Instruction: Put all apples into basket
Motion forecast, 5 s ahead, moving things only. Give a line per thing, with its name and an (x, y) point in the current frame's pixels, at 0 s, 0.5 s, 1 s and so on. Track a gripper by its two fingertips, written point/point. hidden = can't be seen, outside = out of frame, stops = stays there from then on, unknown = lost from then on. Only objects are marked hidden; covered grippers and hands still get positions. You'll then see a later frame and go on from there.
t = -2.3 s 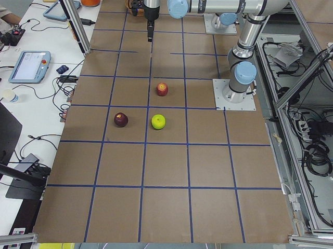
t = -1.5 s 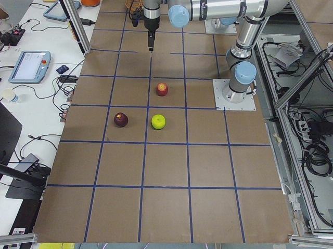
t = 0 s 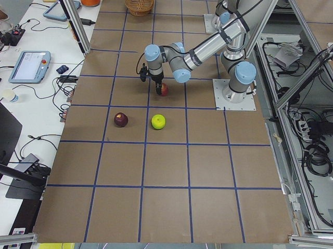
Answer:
red-yellow apple: (162, 89) (160, 85) (156, 73) (150, 48) (149, 50) stops
robot's left gripper: (160, 94)/(160, 83) (161, 95)/(161, 84) (153, 75)/(152, 67) (151, 53)/(148, 46) (151, 53)/(147, 46) (145, 49)/(142, 40) (144, 64)/(144, 54) (147, 92)/(150, 81) (150, 119)/(156, 107) (153, 127)/(159, 115) (154, 126)/(160, 116)
robot's right gripper: outside outside outside outside outside (160, 3)/outside (154, 9)/(155, 2) (150, 24)/(150, 17) (150, 36)/(150, 29) (149, 43)/(150, 36) (150, 48)/(150, 41)

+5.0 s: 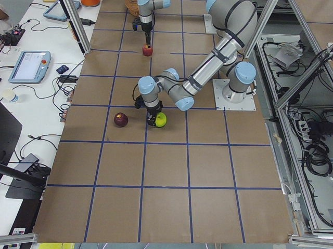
green apple: (159, 120) (158, 98) (158, 77) (156, 60) (153, 56) (150, 51) hidden hidden hidden hidden (149, 50)
robot's left gripper: (155, 125)/(160, 115) (156, 101)/(159, 91) (155, 77)/(155, 68) (156, 67)/(154, 58) (154, 59)/(151, 51) (151, 57)/(148, 49) (144, 51)/(142, 41) (138, 59)/(138, 48) (131, 88)/(134, 77) (121, 109)/(126, 98) (117, 120)/(123, 108)
robot's right gripper: (150, 49)/(150, 42) (150, 53)/(150, 46) (150, 53)/(150, 48) (146, 38)/(146, 32) (143, 10)/(144, 4) outside outside outside outside outside outside

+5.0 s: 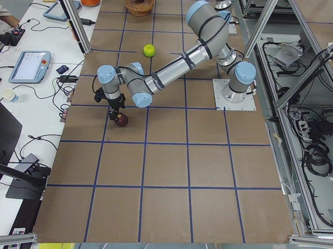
dark red apple: (121, 120) (121, 120) (125, 109) (132, 93) (138, 78) (143, 64) (147, 50) stops
robot's left gripper: (117, 121)/(123, 109) (120, 125)/(126, 114) (122, 119)/(127, 110) (133, 98)/(135, 88) (143, 78)/(143, 69) (152, 62)/(150, 54) (151, 55)/(148, 47) (151, 53)/(148, 45) (147, 46)/(144, 37) (151, 39)/(151, 29) (151, 42)/(152, 32)
robot's right gripper: outside (145, 21)/(145, 15) (144, 43)/(148, 37) (147, 51)/(151, 44) (148, 55)/(152, 48) (146, 52)/(150, 46) (140, 23)/(145, 17) (141, 1)/outside (142, 0)/outside (140, 3)/outside (140, 4)/outside

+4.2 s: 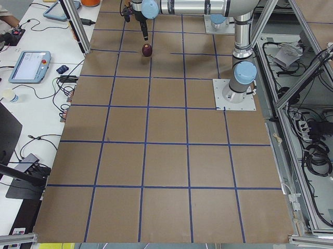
dark red apple: (147, 50) (147, 50) (147, 50) (147, 50) (147, 50) (147, 50) (147, 50) (147, 49) (146, 46) (145, 43) hidden
robot's left gripper: (147, 41)/(145, 31) (153, 39)/(153, 30) (152, 43)/(153, 33) stops
robot's right gripper: (141, 2)/outside (140, 4)/outside (141, 2)/outside (141, 0)/outside (141, 21)/(146, 14) (143, 40)/(148, 33) (145, 48)/(150, 41) (146, 52)/(151, 46) (146, 55)/(150, 48) (145, 51)/(149, 45) (140, 22)/(144, 16)

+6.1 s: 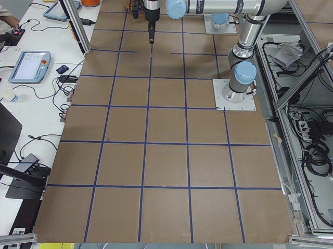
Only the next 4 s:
robot's right gripper: (139, 3)/outside (140, 6)/(142, 1) (142, 6)/outside outside outside outside outside outside outside

